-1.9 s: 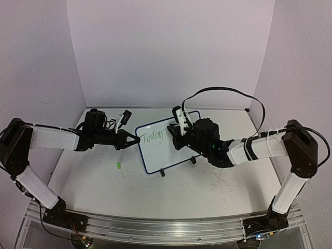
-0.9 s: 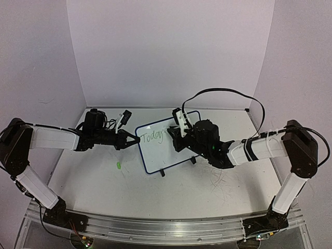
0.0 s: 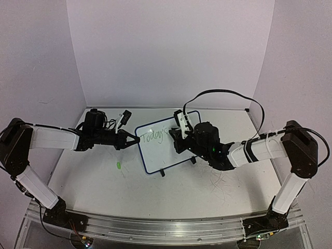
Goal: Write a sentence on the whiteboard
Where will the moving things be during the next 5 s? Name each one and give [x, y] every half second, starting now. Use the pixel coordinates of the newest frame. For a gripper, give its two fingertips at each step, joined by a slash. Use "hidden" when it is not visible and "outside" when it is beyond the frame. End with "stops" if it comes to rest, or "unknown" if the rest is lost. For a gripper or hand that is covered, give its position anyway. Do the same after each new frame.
white marker with green tip: [172, 132] [176, 129] [180, 126] [179, 124] [178, 123] [178, 124] [177, 129] [177, 130] [178, 127] stops
right gripper: [169, 130]/[169, 132] [173, 127]/[172, 130] [177, 124]/[176, 127] [176, 122]/[176, 125] [175, 121]/[175, 124] [175, 122]/[174, 125] [174, 127]/[173, 129] [174, 128]/[174, 131] [175, 125]/[175, 128] stops

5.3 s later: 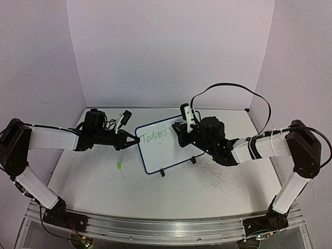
white marker with green tip: [176, 126] [182, 128] [181, 127] [180, 126] [180, 126] [180, 127] [180, 127] [181, 125] [181, 124] [182, 126] [183, 128]
right gripper: [173, 125]/[172, 127] [179, 126]/[178, 128] [178, 125]/[178, 128] [177, 124]/[177, 127] [177, 124]/[176, 127] [177, 125]/[176, 127] [177, 125]/[177, 127] [177, 123]/[177, 126] [178, 122]/[177, 125] [178, 124]/[178, 126] [180, 127]/[180, 129]

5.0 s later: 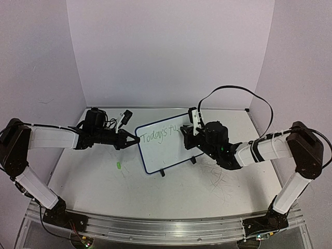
white marker with green tip: [184, 129] [184, 125] [185, 125] [186, 125] [186, 123] [185, 122] [185, 124] [185, 126] [185, 127] [186, 128] [189, 119]
right gripper: [181, 127]/[180, 129] [181, 123]/[181, 125] [182, 122]/[181, 125] [183, 123]/[182, 125] [183, 121]/[182, 123] [182, 120]/[182, 122] [182, 122]/[181, 124] [182, 124]/[182, 127] [182, 126]/[182, 128] [183, 126]/[183, 128] [187, 117]/[186, 120]

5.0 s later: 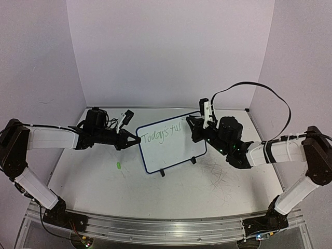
white marker with green tip: [189, 119] [188, 120] [187, 121] [187, 122] [192, 121] [197, 120] [198, 120] [195, 122] [194, 124] stops
right gripper: [187, 117]/[186, 120] [186, 117]/[185, 120] [184, 119]/[184, 121] [184, 120]/[184, 123] [189, 119]/[188, 122] [194, 118]/[194, 120] [195, 117]/[194, 120] [192, 119]/[192, 122] [191, 122]/[190, 124] stops

